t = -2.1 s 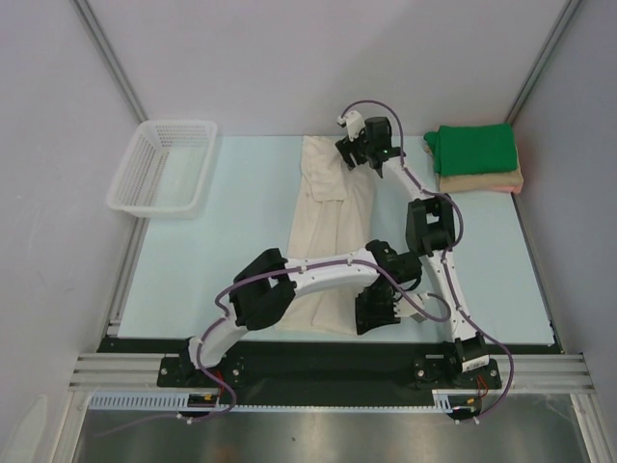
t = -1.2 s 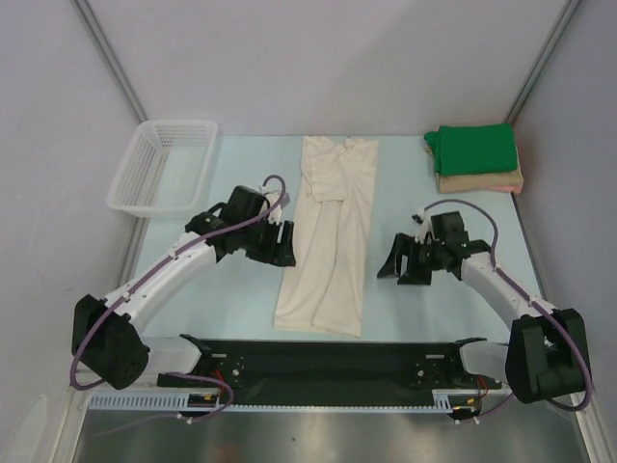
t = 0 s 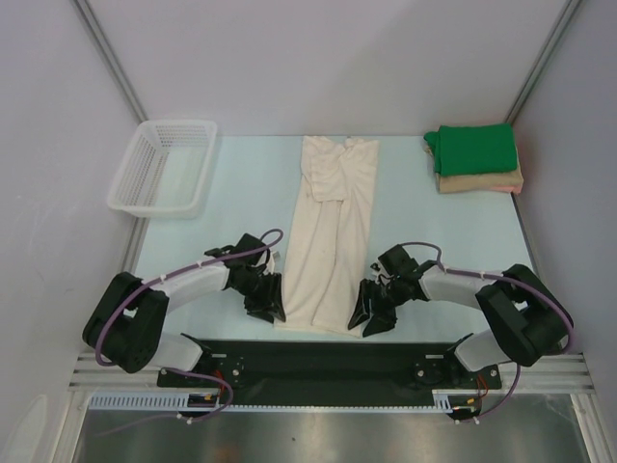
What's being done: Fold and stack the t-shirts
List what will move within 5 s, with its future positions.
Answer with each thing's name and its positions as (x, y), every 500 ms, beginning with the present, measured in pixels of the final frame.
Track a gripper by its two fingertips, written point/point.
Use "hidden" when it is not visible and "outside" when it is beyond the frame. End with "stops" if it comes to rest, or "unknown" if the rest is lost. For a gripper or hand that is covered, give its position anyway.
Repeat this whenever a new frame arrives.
cream t-shirt: (329, 235) (329, 235) (329, 233) (331, 214) (333, 203) (334, 201) stops
robot's left gripper: (274, 320)/(284, 319) (276, 323)/(280, 322) (279, 315)/(279, 315) (283, 265)/(283, 265) (291, 227)/(291, 227) (288, 184)/(300, 183) (270, 240)/(283, 235) (277, 252)/(290, 245) (293, 250)/(293, 250) (293, 239)/(293, 239) (291, 247)/(291, 247)
robot's right gripper: (348, 327)/(362, 334) (349, 329)/(351, 331) (353, 319)/(353, 319) (362, 281)/(362, 281) (362, 242)/(362, 242) (363, 206)/(372, 212) (366, 250)/(376, 258) (358, 258)/(367, 265) (356, 261)/(359, 263) (365, 246)/(365, 246) (369, 246)/(369, 246)

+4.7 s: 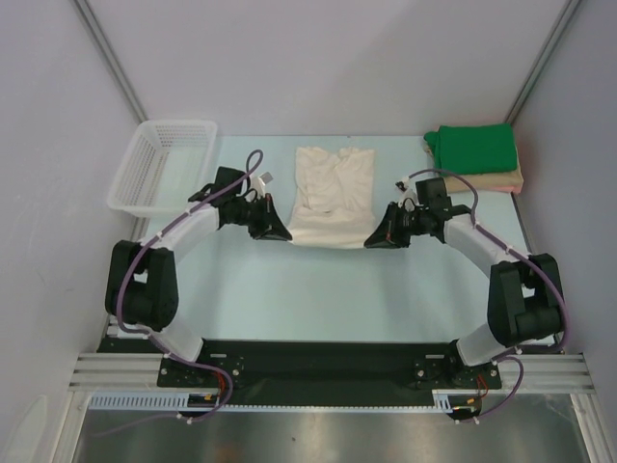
cream t-shirt: (334, 199) (333, 195) (331, 186) (331, 182) (331, 182) (331, 185) (364, 181) (404, 173) (428, 159) (445, 150) (464, 135)
robot's left gripper: (291, 238)/(291, 238) (290, 250)/(290, 250) (285, 143)/(304, 143) (279, 190)/(300, 192) (283, 192)/(304, 199) (267, 177)/(288, 182) (257, 208)/(273, 213) (264, 204)/(279, 209) (268, 204)/(284, 211) (275, 207)/(291, 214) (277, 207)/(293, 216)
robot's right gripper: (367, 244)/(367, 244) (368, 241)/(368, 241) (357, 142)/(370, 146) (371, 169)/(383, 177) (361, 176)/(372, 184) (356, 189)/(356, 189) (387, 183)/(387, 183) (428, 158)/(428, 158) (446, 145)/(446, 145) (462, 136)/(462, 136) (491, 115)/(491, 115)

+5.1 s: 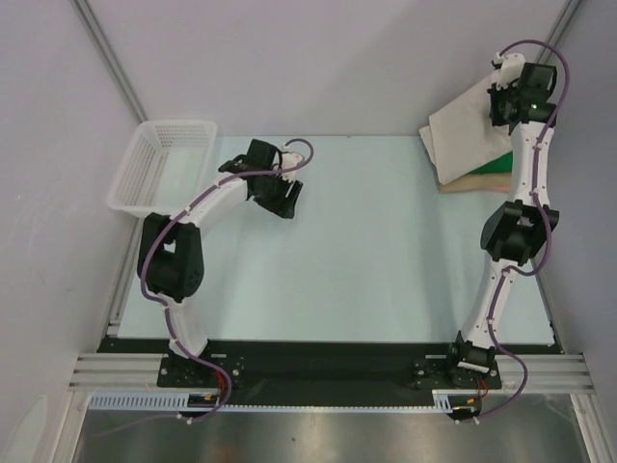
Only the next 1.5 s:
cream t-shirt: (467, 133) (472, 149) stops
robot's left gripper: (278, 207)/(293, 216) (280, 208)/(296, 218) (268, 198)/(292, 214) (245, 171)/(277, 183)
robot's right gripper: (495, 114)/(495, 114) (508, 139)/(514, 138) (479, 115)/(514, 112) (399, 119)/(433, 115)

